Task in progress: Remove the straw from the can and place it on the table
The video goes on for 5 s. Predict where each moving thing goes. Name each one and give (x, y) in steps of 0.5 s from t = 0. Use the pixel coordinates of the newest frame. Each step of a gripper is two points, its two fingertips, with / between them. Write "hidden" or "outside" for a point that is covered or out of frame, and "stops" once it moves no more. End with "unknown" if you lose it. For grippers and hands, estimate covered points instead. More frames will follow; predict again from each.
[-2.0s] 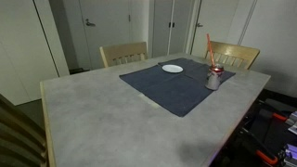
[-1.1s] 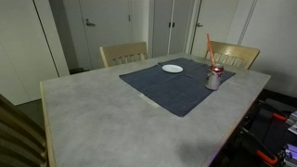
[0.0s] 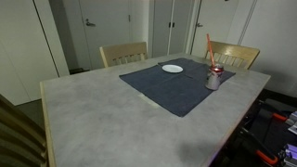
gripper: (227, 0)/outside (226, 17)/(212, 16) (219, 30)/(206, 28) (219, 30)/(205, 29) (213, 38)/(202, 37) (213, 39)/(203, 39) (212, 39)/(203, 39) (209, 40)/(206, 40) (208, 40)/(207, 40) (210, 39)/(209, 39) (212, 37)/(211, 37)

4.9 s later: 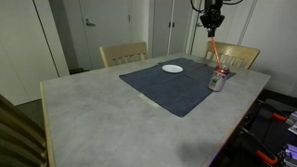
orange straw: (217, 56) (217, 54) (218, 54) (219, 52) (219, 49) (218, 44) (214, 37) (202, 38) (192, 53) (186, 64) (181, 76)
gripper: (212, 37)/(210, 37) (212, 35)/(210, 35) (212, 35)/(211, 35) (214, 34)/(212, 34) (215, 30)/(214, 30) (214, 23)/(213, 24) (212, 17)/(211, 17) (200, 16)/(198, 16) (188, 32)/(187, 32) (184, 45)/(183, 45) (185, 46)/(180, 46)

